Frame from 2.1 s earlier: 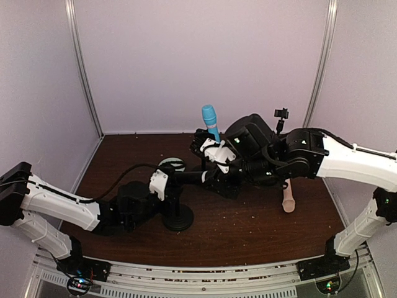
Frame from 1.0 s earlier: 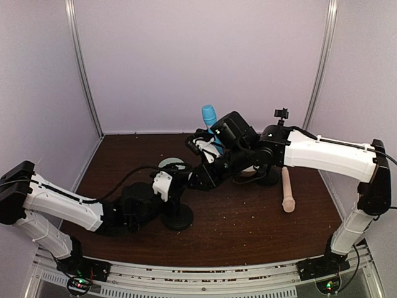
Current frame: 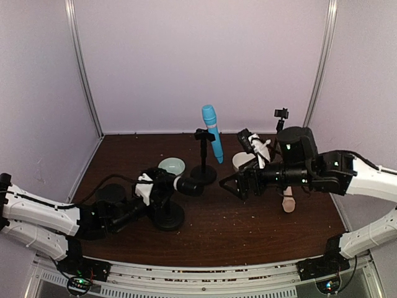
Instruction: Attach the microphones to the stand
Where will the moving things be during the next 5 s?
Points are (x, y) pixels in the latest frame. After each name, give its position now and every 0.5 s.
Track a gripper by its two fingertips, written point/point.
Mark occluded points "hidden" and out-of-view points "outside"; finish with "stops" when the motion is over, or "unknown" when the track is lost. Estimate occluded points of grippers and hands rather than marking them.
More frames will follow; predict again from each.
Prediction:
black microphone: (174, 183) (142, 151) (130, 136) (136, 133) (137, 139) stops
short black microphone stand: (165, 206) (140, 180) (129, 167) (139, 163) stops
telescopic black stand with spring clip: (273, 153) (273, 153) (273, 153) (273, 153) (273, 153) (273, 153) (272, 153) (272, 153) (275, 158) (263, 175) (238, 186)
robot's left gripper: (168, 186)/(172, 190) (133, 158)/(138, 160) (123, 148)/(128, 149) (133, 144)/(137, 145) (132, 147)/(142, 150) (132, 176)/(144, 180) (141, 186)/(151, 193) (141, 182)/(152, 189) (153, 182)/(162, 190) (174, 186)/(182, 196) (201, 198)/(207, 209)
robot's right gripper: (221, 182)/(240, 169) (237, 204)/(257, 192) (263, 193)/(286, 187) (267, 196)/(289, 190) (265, 175)/(290, 169) (273, 134)/(292, 134) (268, 130)/(283, 131) (273, 124)/(282, 125) (281, 128)/(286, 128) (266, 145)/(271, 143) (242, 152)/(246, 150)

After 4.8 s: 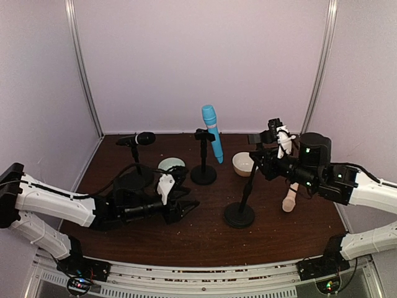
telescopic black stand with spring clip: (248, 187) (227, 185) (222, 185) (222, 184) (222, 184) (224, 185) (221, 182) (220, 178) (218, 180) (217, 183) (214, 181)
robot's left gripper: (191, 191)/(198, 203) (206, 203)/(212, 214) (212, 208)/(217, 217) (215, 207)/(218, 211) (216, 205)/(220, 211) (220, 203)/(223, 206) (216, 206)/(218, 208) (217, 202)/(220, 205) (219, 204)/(221, 207) (212, 208)/(214, 211) (213, 210)/(215, 214)
robot's right gripper: (252, 153)/(256, 151) (233, 151)/(237, 149) (228, 150)/(232, 148) (228, 149)/(232, 148) (229, 149)/(232, 147) (233, 147)/(237, 146) (237, 181)/(247, 175) (223, 194)/(231, 189) (216, 186)/(221, 183) (209, 193)/(212, 189) (218, 191)/(222, 180)

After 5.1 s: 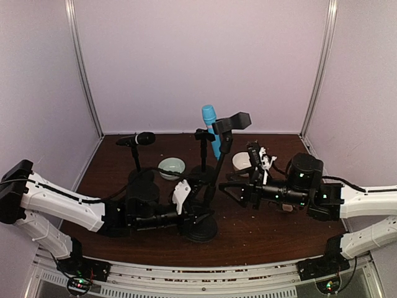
telescopic black stand with spring clip: (213, 181) (210, 178) (208, 177) (209, 177) (210, 180) (210, 181) (211, 181) (217, 199) (221, 200) (222, 192) (215, 185)
robot's left gripper: (211, 207)/(213, 211) (205, 203)/(208, 206) (203, 203)/(206, 206) (204, 201)/(207, 204) (210, 215)/(212, 219) (206, 209)/(208, 213) (204, 204)/(207, 208) (208, 214)/(210, 218) (214, 223)/(215, 227) (214, 211)/(216, 215) (209, 207)/(212, 211)
robot's right gripper: (220, 186)/(226, 177) (203, 182)/(214, 178) (201, 183)/(210, 180) (200, 182)/(204, 181) (206, 198)/(207, 193) (211, 194)/(216, 185) (200, 190)/(209, 185) (204, 204)/(207, 200) (209, 212)/(212, 202) (212, 201)/(221, 190) (205, 190)/(216, 181)

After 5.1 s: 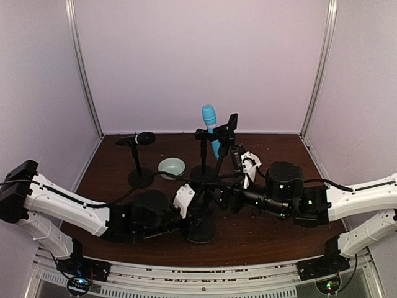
telescopic black stand with spring clip: (213, 183) (210, 179) (211, 185) (214, 189) (211, 184) (207, 180) (206, 180) (209, 182) (213, 184) (215, 186) (218, 195)
robot's left gripper: (208, 207)/(211, 210) (205, 204)/(208, 207) (207, 213)/(209, 216) (213, 219)/(215, 223) (205, 210)/(208, 213) (200, 205)/(203, 208) (199, 204)/(203, 207) (201, 207)/(204, 210) (210, 216)/(211, 221) (208, 214)/(209, 218) (210, 221)/(212, 225)
robot's right gripper: (204, 186)/(217, 179) (204, 189)/(212, 185) (207, 198)/(210, 195) (211, 204)/(213, 196) (213, 194)/(220, 185) (200, 193)/(209, 188) (198, 191)/(205, 188) (200, 195)/(203, 192) (209, 201)/(210, 195) (222, 193)/(226, 181) (225, 164)/(232, 152)

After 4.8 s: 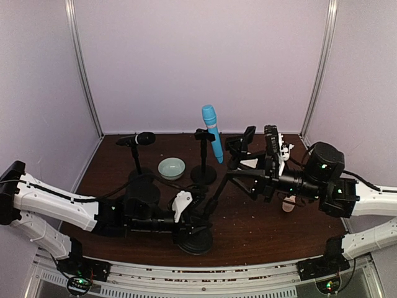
telescopic black stand with spring clip: (217, 196) (218, 195) (213, 195) (212, 190) (211, 191) (210, 200) (213, 209) (207, 213) (204, 215) (203, 213) (200, 205)
robot's left gripper: (209, 220)/(211, 224) (212, 220)/(213, 224) (209, 219)/(211, 222) (207, 214)/(209, 217) (204, 212)/(206, 215) (202, 221)/(204, 225) (203, 226)/(205, 229) (197, 229)/(199, 232) (200, 222)/(202, 226) (200, 220)/(202, 224) (200, 207)/(202, 210)
robot's right gripper: (228, 173)/(232, 160) (227, 160)/(234, 151) (222, 161)/(226, 158) (205, 181)/(210, 177) (226, 181)/(234, 169) (258, 129)/(272, 124) (238, 145)/(249, 144) (224, 151)/(228, 153) (219, 164)/(221, 167) (215, 168)/(218, 170) (250, 163)/(256, 152)

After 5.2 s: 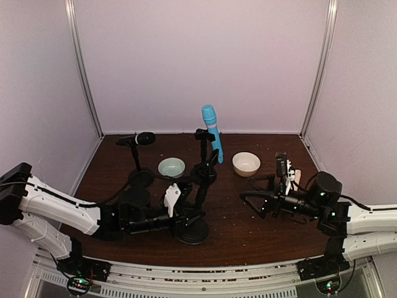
telescopic black stand with spring clip: (199, 200) (208, 202) (211, 203) (203, 197) (199, 197) (204, 202) (204, 198) (198, 194) (207, 201) stops
robot's left gripper: (202, 209)/(204, 213) (212, 214)/(214, 217) (215, 213)/(216, 217) (199, 200)/(201, 202) (202, 208)/(203, 212) (208, 213)/(209, 216) (208, 210)/(209, 212) (201, 206)/(203, 208) (212, 216)/(212, 219) (214, 220)/(214, 223) (209, 209)/(210, 212)
robot's right gripper: (241, 194)/(247, 180) (223, 202)/(223, 190) (214, 203)/(212, 191) (220, 203)/(218, 193) (217, 206)/(221, 190) (200, 205)/(205, 191) (203, 208)/(209, 195) (230, 202)/(241, 183) (220, 210)/(224, 194) (213, 203)/(213, 191) (206, 190)/(210, 187)

